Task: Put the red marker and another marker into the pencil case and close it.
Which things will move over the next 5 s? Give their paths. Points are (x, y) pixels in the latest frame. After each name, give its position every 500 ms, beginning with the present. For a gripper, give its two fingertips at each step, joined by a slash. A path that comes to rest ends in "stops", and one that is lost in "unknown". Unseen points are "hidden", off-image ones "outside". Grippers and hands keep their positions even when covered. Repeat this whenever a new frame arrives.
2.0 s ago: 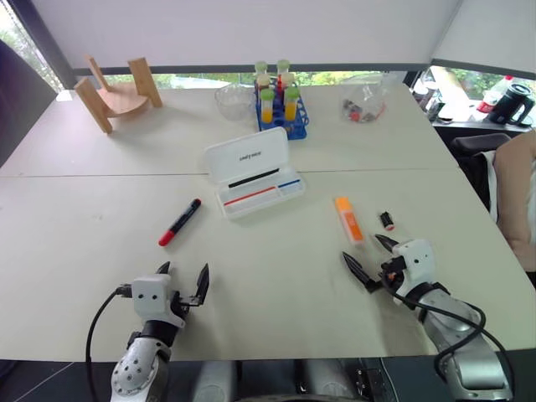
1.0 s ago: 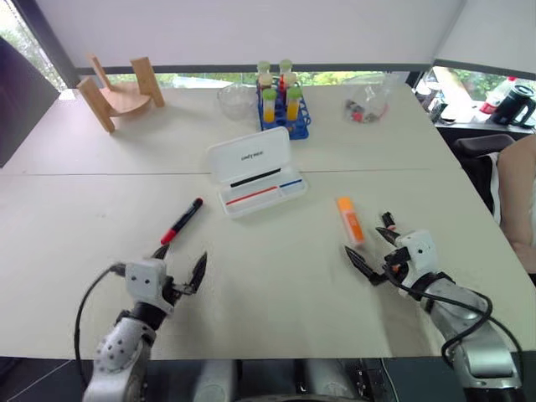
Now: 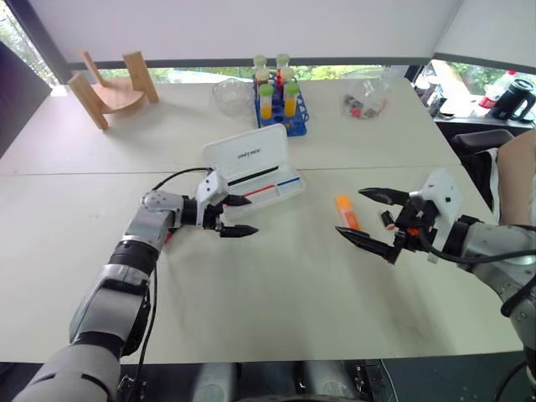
translucent white pencil case: (254, 170) (256, 175) (263, 213) (261, 214) (263, 212) (263, 212) (263, 212) (263, 212) (262, 212) stops
red and black marker: (180, 222) hidden (180, 222) (180, 222) (180, 219) (180, 219) (173, 212) (253, 210) (251, 224) (245, 227) (245, 227)
left gripper: (251, 202)/(259, 230) (254, 211)/(257, 219) (245, 249)/(248, 254) (246, 240)/(247, 277) (152, 181)/(183, 197) (162, 209)/(188, 218) (179, 201)/(186, 204) (253, 208)/(255, 219) (246, 211)/(246, 232) (203, 206)/(208, 245) (176, 218)/(193, 254)
right gripper: (335, 227)/(358, 191) (334, 223)/(359, 188) (331, 222)/(354, 185) (328, 221)/(350, 183) (325, 211)/(343, 174) (330, 246)/(336, 203) (327, 247)/(332, 203) (331, 244)/(340, 200) (334, 243)/(350, 204) (332, 215)/(361, 196) (332, 219)/(351, 209)

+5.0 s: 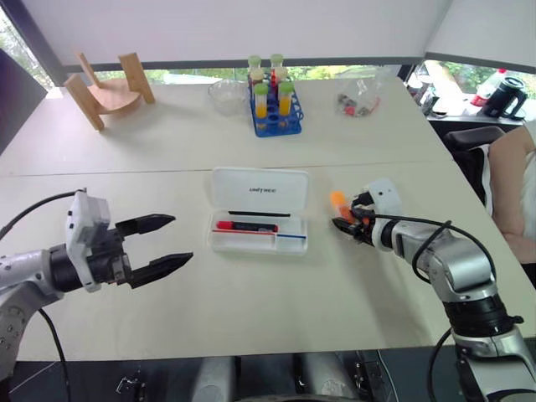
orange highlighter: (345, 214) (363, 192) (282, 221) (235, 237) (240, 240) (238, 241) (235, 241) (233, 241) (235, 241) stops
small black eraser with pink end: hidden (383, 214) (383, 214) (383, 215) (385, 215) (380, 215) (371, 213) (346, 207) (324, 220) (302, 233) (288, 241)
left gripper: (176, 218)/(193, 254) (157, 214)/(177, 249) (157, 213)/(175, 249) (158, 212)/(175, 250) (163, 209)/(181, 247) (170, 207)/(187, 244) (176, 204)/(191, 240) (179, 204)/(194, 239) (180, 204)/(196, 240) (181, 205)/(197, 241) (177, 200)/(194, 234)
right gripper: (332, 219)/(351, 209) (355, 199)/(368, 189) (278, 228)/(286, 214) (237, 241)/(242, 221) (252, 217)/(265, 185) (296, 201)/(310, 175) (335, 209)/(344, 196) (338, 208)/(343, 200) (314, 228)/(319, 209) (291, 248)/(296, 218) (279, 258)/(283, 220)

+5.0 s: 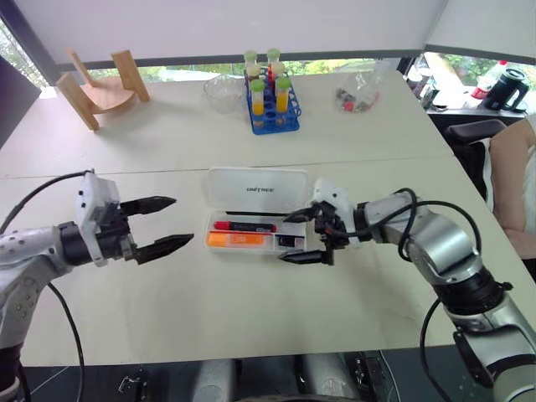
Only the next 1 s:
left gripper: (177, 200)/(194, 234) (164, 165)/(166, 168) (226, 166)/(228, 169)
right gripper: (279, 258)/(283, 220) (307, 213)/(318, 175) (320, 204)/(338, 169)

